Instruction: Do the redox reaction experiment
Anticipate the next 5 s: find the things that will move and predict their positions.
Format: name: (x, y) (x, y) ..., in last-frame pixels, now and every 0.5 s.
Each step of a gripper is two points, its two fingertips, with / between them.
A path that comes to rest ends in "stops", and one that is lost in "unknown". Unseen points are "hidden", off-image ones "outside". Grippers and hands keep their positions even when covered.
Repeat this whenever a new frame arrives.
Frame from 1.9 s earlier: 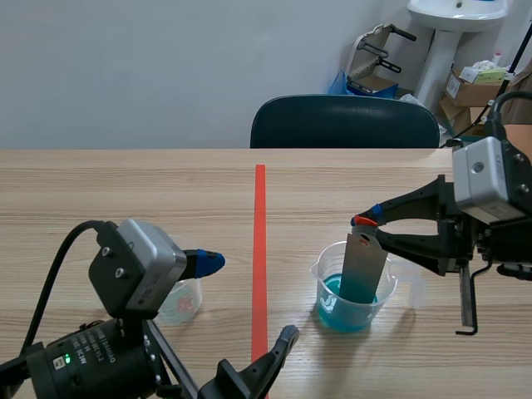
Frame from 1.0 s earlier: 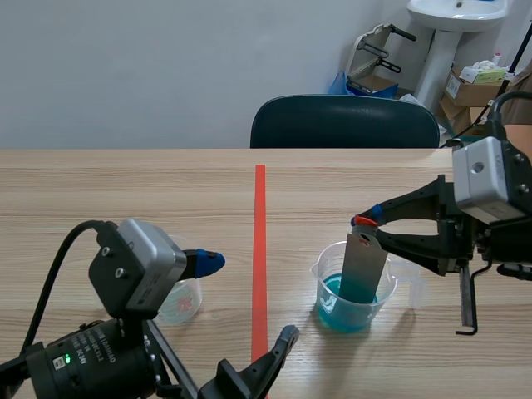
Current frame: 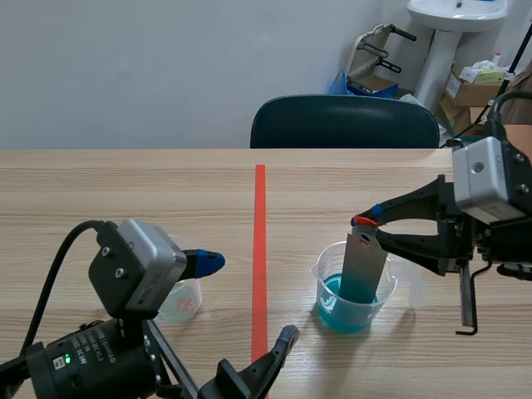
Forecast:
metal plate with red hook: (362, 266) (364, 256) (364, 229) (381, 210) (388, 201) (393, 195) (396, 191) stops
robot's right gripper: (361, 209)/(361, 207) (367, 195)/(368, 194) (371, 162)/(371, 159) (399, 123)/(399, 120) (421, 91)/(420, 88) (427, 87)/(427, 84) stops

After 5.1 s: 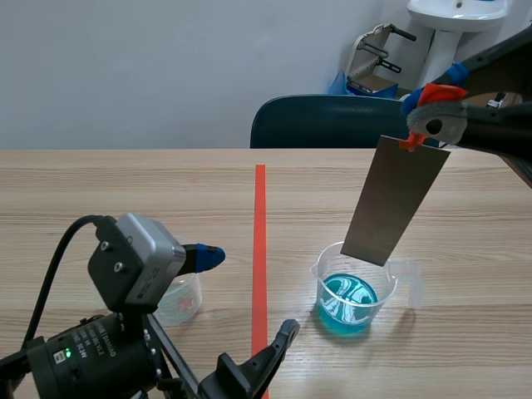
robot's left gripper: (222, 244)/(287, 301) (222, 244)/(287, 301) (222, 244)/(287, 301) (222, 240)/(287, 295) (264, 255)/(264, 255) (300, 252)/(300, 252) (315, 247)/(315, 247) (313, 249)/(313, 249) (270, 269)/(286, 282) (221, 250)/(285, 303) (215, 246)/(286, 303)

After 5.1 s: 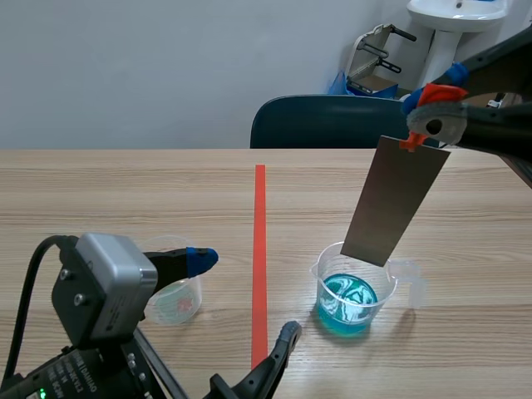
metal plate with red hook: (396, 191) (396, 191) (396, 191) (396, 191) (396, 191) (396, 191) (396, 191) (396, 191) (396, 192) (384, 208) (372, 226)
robot's right gripper: (427, 87)/(427, 84) (427, 87)/(427, 84) (427, 87)/(427, 84) (427, 87)/(427, 84) (427, 87)/(427, 84) (427, 87)/(427, 84) (427, 87)/(427, 84) (427, 87)/(427, 84) (427, 88)/(427, 85) (406, 123)/(406, 121) (385, 148)/(385, 146)

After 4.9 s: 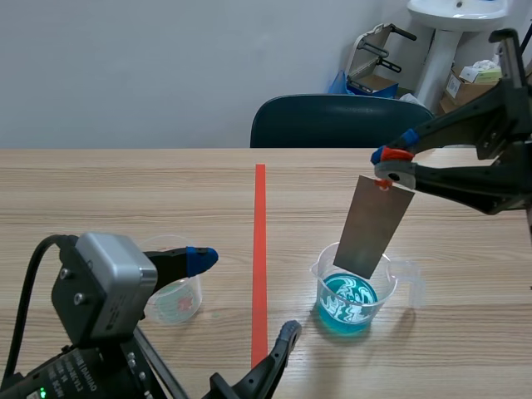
metal plate with red hook: (374, 220) (365, 249) (359, 261) (357, 257) (357, 253) (357, 249) stops
robot's right gripper: (388, 143)/(388, 141) (373, 179)/(373, 177) (357, 205)/(357, 203) (354, 202)/(354, 200) stops

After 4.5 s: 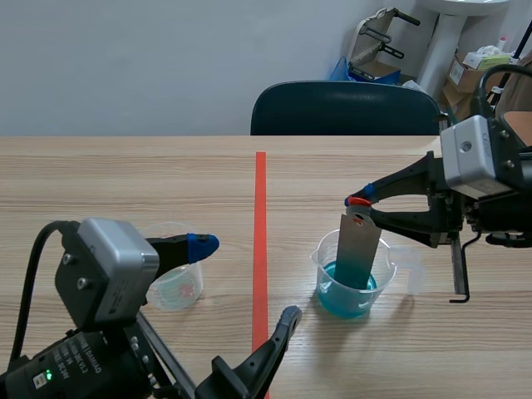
metal plate with red hook: (357, 249) (357, 248) (357, 248) (357, 248) (357, 248) (357, 248) (357, 248) (358, 248) (358, 248) (358, 247) (359, 235)

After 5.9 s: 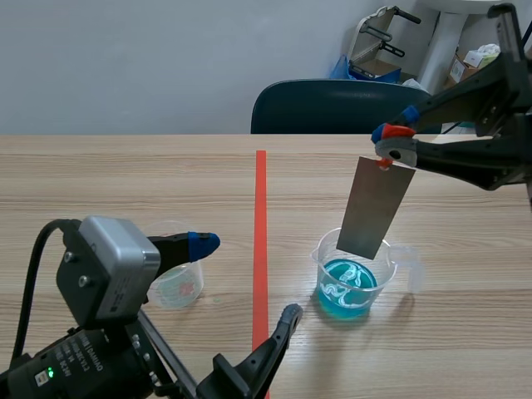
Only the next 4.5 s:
metal plate with red hook: (375, 200) (380, 188) (386, 175) stops
robot's right gripper: (387, 137)/(386, 135) (393, 102)/(393, 99) (401, 88)/(401, 86) stops

